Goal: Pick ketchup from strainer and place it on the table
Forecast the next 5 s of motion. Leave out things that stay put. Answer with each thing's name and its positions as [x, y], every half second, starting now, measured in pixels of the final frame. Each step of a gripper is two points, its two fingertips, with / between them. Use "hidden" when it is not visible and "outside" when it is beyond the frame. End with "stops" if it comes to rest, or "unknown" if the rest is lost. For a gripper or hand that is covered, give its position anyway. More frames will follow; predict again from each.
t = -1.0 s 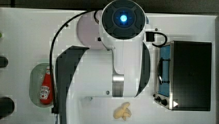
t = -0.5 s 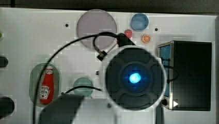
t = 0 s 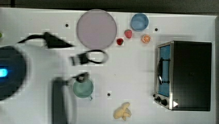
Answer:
red ketchup bottle: [47, 86] [47, 86] [47, 86] [47, 86] [47, 86] [40, 87] [33, 88] [28, 87] [39, 73] [47, 65] hidden
gripper: [79, 73]/[57, 62] [33, 86]/[12, 85] [34, 89]/[15, 90] [46, 90]/[31, 90] [52, 91]/[38, 91] [49, 88]/[38, 88] [46, 94]/[36, 92] [25, 95]/[12, 92] [25, 86]/[10, 84] [67, 61]/[53, 54] [110, 58]/[99, 49]

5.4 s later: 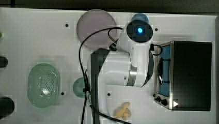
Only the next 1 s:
gripper: [126, 65]/[116, 57] [122, 73]/[114, 66] [123, 76]/[111, 68]

